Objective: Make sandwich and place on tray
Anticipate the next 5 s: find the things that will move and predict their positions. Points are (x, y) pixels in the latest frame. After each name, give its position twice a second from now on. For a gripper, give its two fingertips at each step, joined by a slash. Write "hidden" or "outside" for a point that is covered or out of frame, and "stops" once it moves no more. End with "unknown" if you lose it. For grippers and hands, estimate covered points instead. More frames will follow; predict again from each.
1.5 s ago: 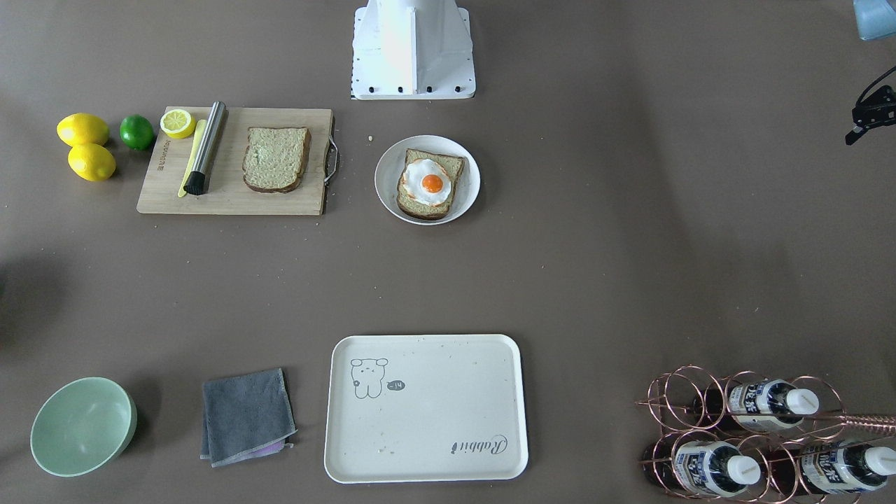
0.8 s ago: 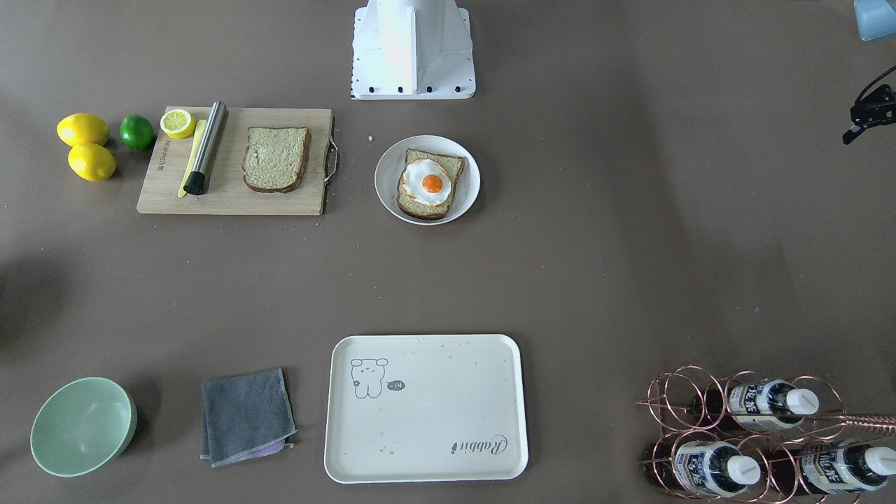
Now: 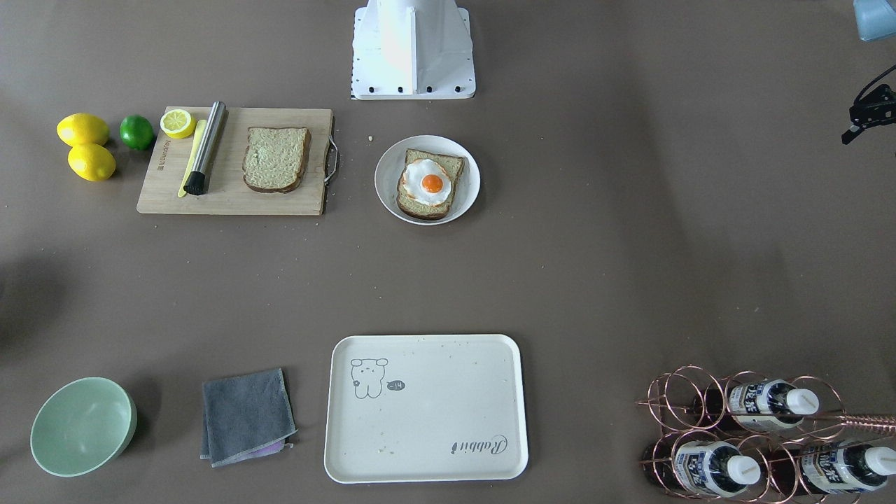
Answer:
robot's left gripper: outside/(847, 142) outside/(847, 143) outside/(847, 143) outside/(848, 141) outside/(848, 142) outside/(851, 150) outside/(858, 159) outside/(861, 170) outside/(865, 167) stops
robot's right gripper: outside outside outside outside outside outside outside outside outside outside (98, 155)/(44, 172)

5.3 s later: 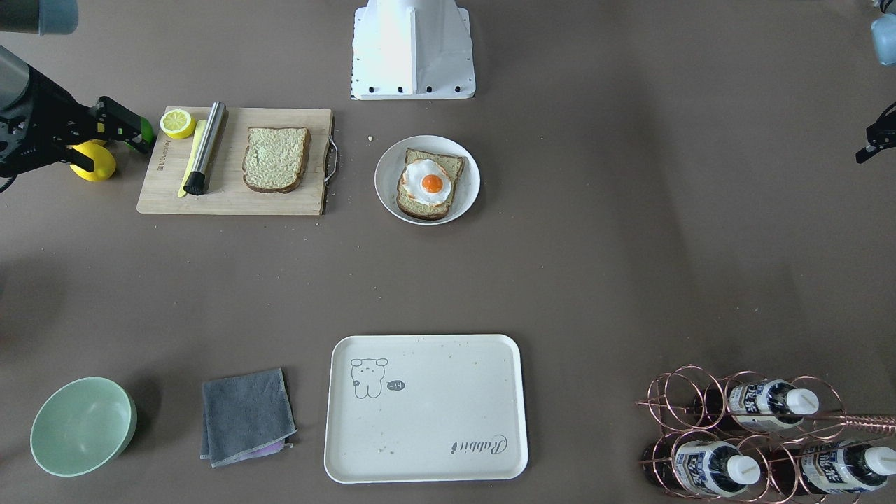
plain bread slice: (276, 158) (276, 158) (276, 158) (276, 158) (276, 158) (276, 158) (276, 158) (277, 157) (278, 156) (318, 153) (368, 149)
robot's left gripper: outside/(861, 159) outside/(861, 159) outside/(862, 158) outside/(863, 158) outside/(862, 154) outside/(862, 152) outside/(862, 151) outside/(867, 150) outside/(874, 148) stops
robot's right gripper: (147, 150)/(95, 166) (219, 146)/(172, 156) (249, 143)/(206, 151) (256, 147)/(216, 154) (259, 149)/(221, 155) (260, 151)/(224, 157) (259, 151)/(230, 157) (259, 152)/(234, 157) (252, 150)/(250, 150) (279, 137)/(277, 138) (345, 136)/(344, 137)

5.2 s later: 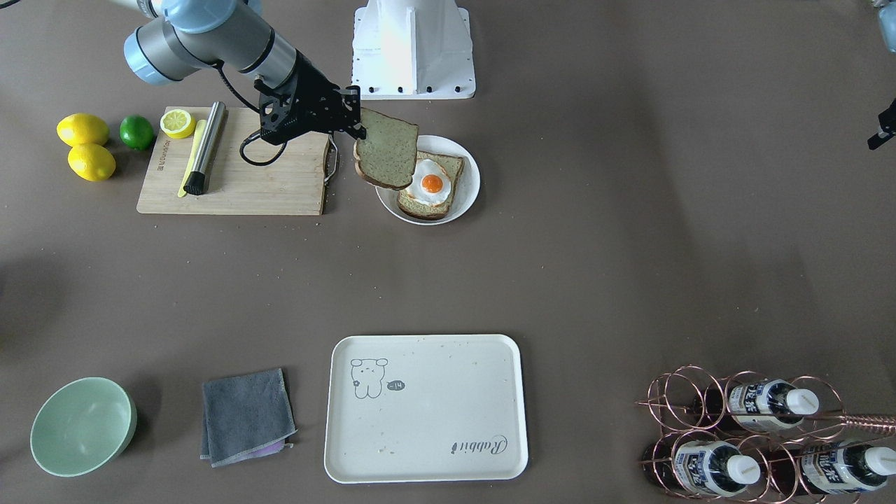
plain bread slice: (385, 148) (407, 156) (428, 163) (432, 168) stops
robot's left gripper: outside/(874, 145) outside/(873, 145) outside/(873, 145) outside/(873, 145) outside/(872, 147) (833, 173)/(792, 166) (677, 185)/(640, 178) (561, 183)/(522, 176) (503, 187)/(478, 183) (485, 190)/(465, 187) (483, 188)/(468, 186)
robot's right gripper: (364, 138)/(363, 138) (398, 144)/(396, 145) (409, 152)/(407, 152) (412, 154)/(410, 154) (420, 157)/(398, 162) (406, 161)/(366, 169) (341, 181)/(295, 186) (204, 187)/(154, 195) (110, 178)/(58, 189) (90, 176)/(38, 187) (89, 175)/(36, 185)

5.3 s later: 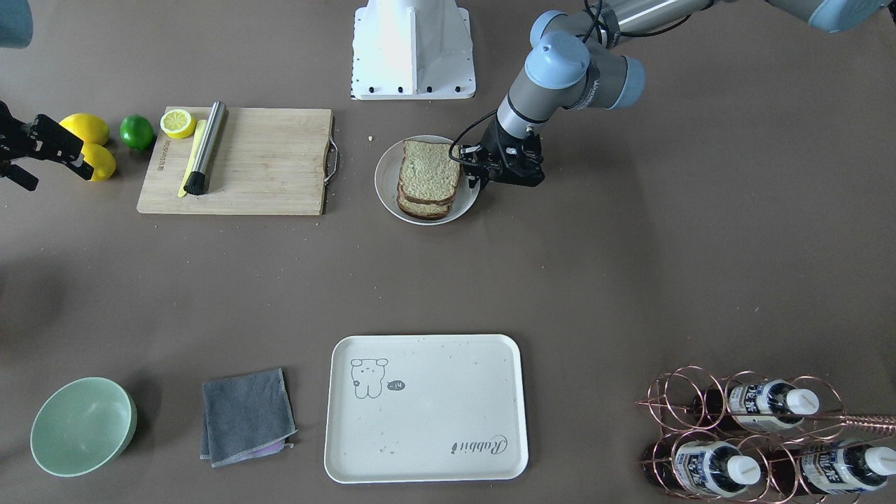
plain bread slice: (430, 171) (424, 179) (423, 193) (421, 271) (419, 333) (417, 383) (416, 406) stops
round white plate: (427, 179) (424, 185) (424, 200) (424, 277) (424, 339) (423, 389) (423, 413) stops
bread slice with fried egg: (430, 183) (426, 190) (426, 205) (425, 282) (423, 344) (422, 393) (421, 416) stops
robot's left gripper: (481, 188)/(471, 186) (476, 185)/(475, 185) (478, 193)/(477, 193) (484, 257)/(482, 257) (485, 362)/(484, 362) (485, 396)/(482, 396) (530, 387)/(491, 389) (607, 321)/(562, 318) (730, 271)/(686, 259) (850, 241)/(801, 226) outside/(895, 193)
robot's right gripper: (89, 176)/(37, 186) (90, 176)/(38, 186) (91, 175)/(38, 185) (91, 173)/(39, 184) (86, 175)/(33, 185) (85, 178)/(32, 189) (86, 181)/(33, 192) (48, 197)/outside outside outside outside

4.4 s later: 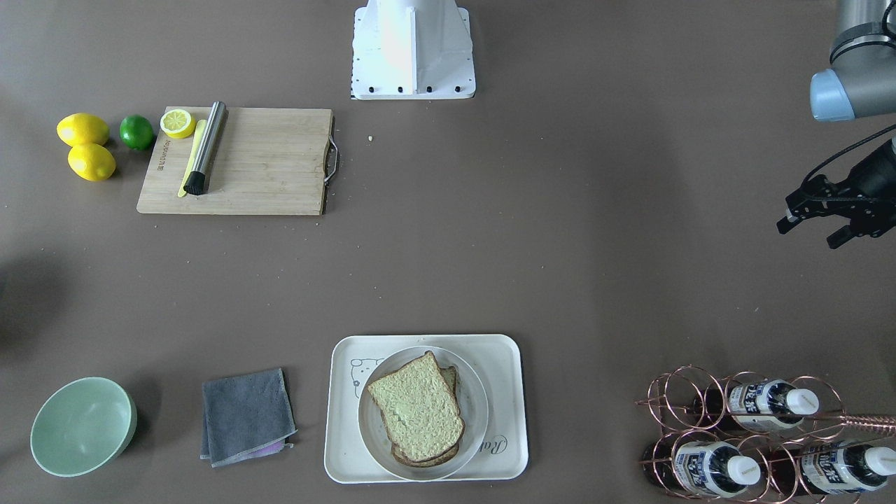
robot's left gripper: (831, 244)/(784, 230) outside/(883, 201) outside outside outside outside outside outside outside outside outside

